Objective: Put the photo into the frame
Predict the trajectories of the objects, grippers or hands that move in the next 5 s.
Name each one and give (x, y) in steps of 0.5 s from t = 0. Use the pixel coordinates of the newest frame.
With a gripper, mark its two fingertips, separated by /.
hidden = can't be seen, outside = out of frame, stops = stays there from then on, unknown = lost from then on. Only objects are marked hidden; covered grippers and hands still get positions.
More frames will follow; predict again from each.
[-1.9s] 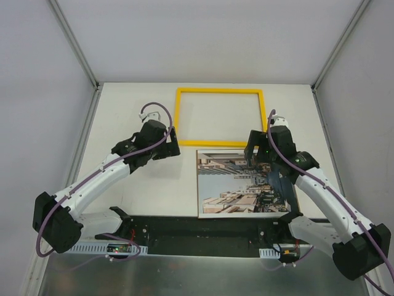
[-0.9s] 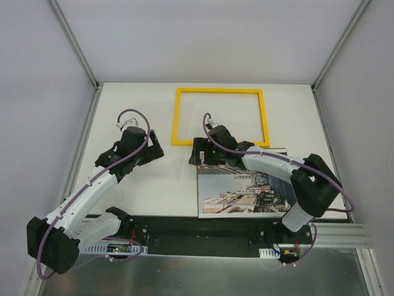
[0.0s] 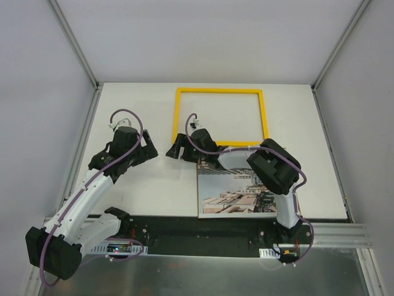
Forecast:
clear glazing sheet: (154, 164) (153, 162) (173, 139) (194, 132) (204, 136) (206, 134) (206, 128) (207, 125) (208, 123) (210, 122) (212, 122)
robot's left gripper: (134, 159)/(155, 150) (135, 158)/(155, 148) (139, 150)/(158, 141) (152, 148)/(170, 139) (160, 148)/(176, 139) (166, 145)/(180, 137) (177, 141)/(185, 133) (183, 132)/(185, 124) (183, 131)/(185, 123) (184, 127)/(184, 120) (182, 126)/(181, 123)
robot's right gripper: (167, 154)/(181, 157) (168, 154)/(175, 156) (189, 146)/(189, 146) (221, 141)/(221, 141) (230, 149)/(230, 149) (234, 145)/(234, 145) (238, 141)/(238, 141) (241, 137)/(241, 137) (243, 134)/(243, 134) (244, 134)/(244, 134) (254, 130)/(254, 130)

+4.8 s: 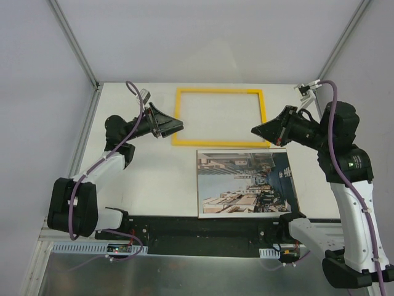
yellow picture frame: (220, 117) (220, 117) (220, 117) (220, 117) (220, 117) (220, 117) (220, 117) (220, 117) (224, 116) (231, 115) (235, 116)
clear glazing sheet: (212, 121) (212, 123) (208, 120) (204, 117) (169, 104) (134, 91) (124, 96) (113, 101) (111, 103) (110, 104) (110, 107)
robot's left gripper: (183, 125)/(182, 121) (182, 127)/(181, 124) (181, 126)/(180, 124) (178, 119)/(178, 119) (146, 93)/(146, 93) (119, 96)/(120, 95) (107, 99)/(107, 99) (104, 99)/(104, 99) (102, 99)/(103, 99) (100, 102)/(101, 102) (100, 103)/(101, 103)
robot's right gripper: (253, 129)/(253, 129) (256, 133)/(256, 133) (257, 134)/(257, 134) (254, 132)/(265, 135) (230, 137)/(247, 132) (206, 142)/(219, 129) (202, 151)/(212, 138) (202, 150)/(210, 139) (205, 146)/(208, 141) (209, 141)/(211, 136) (213, 124)/(214, 121)

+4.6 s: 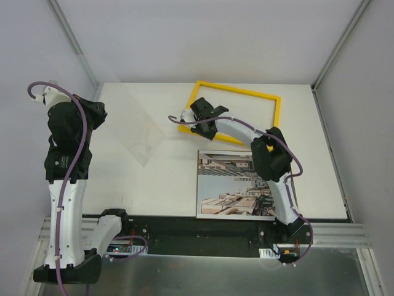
yellow picture frame: (233, 115) (236, 117) (239, 118) (239, 118) (240, 117) (243, 115) (246, 112) (239, 95) (206, 97) (187, 107) (193, 130)
robot's right gripper: (210, 136)/(212, 132) (214, 118)/(214, 118) (214, 124)/(219, 115) (214, 136)/(222, 127) (213, 142)/(220, 133) (213, 139)/(215, 136) (214, 125)/(215, 123) (208, 95)/(211, 94) (188, 88)/(189, 88) (192, 77)/(192, 79) (211, 94)/(209, 99)

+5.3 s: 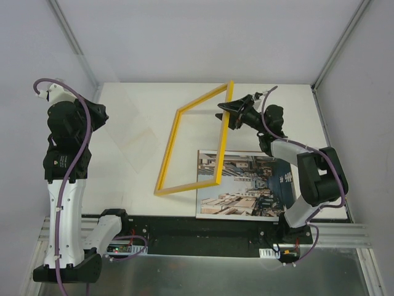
yellow picture frame: (196, 141) (195, 153) stops
clear glazing sheet: (111, 109) (114, 107) (123, 104) (141, 106) (160, 114) (180, 132) (190, 143) (194, 147) (195, 149) stops
robot's left gripper: (102, 105)/(103, 105) (110, 104)/(110, 104) (119, 100)/(119, 100) (135, 100)/(135, 99) (150, 104)/(150, 103) (162, 121)/(162, 121) (168, 125)/(169, 125) (175, 128)/(175, 128) (177, 130)/(177, 129) stops
robot's right gripper: (218, 105)/(216, 114) (220, 138)/(222, 141) (225, 142)/(229, 144) (233, 137)/(246, 140) (242, 130)/(257, 134) (244, 138)/(256, 143) (241, 140)/(251, 143) (240, 144)/(246, 146) (238, 146)/(243, 147) stops

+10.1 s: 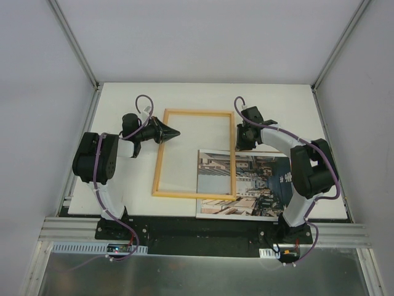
robot's left gripper: (179, 131)/(179, 131) (179, 133)/(179, 133) (179, 134)/(179, 134) (179, 137)/(179, 136) (178, 138)/(179, 137) (176, 140)/(178, 136) (174, 144)/(178, 139) (170, 144)/(176, 138) (163, 147)/(172, 141) (163, 149)/(172, 143) (165, 149)/(174, 143)

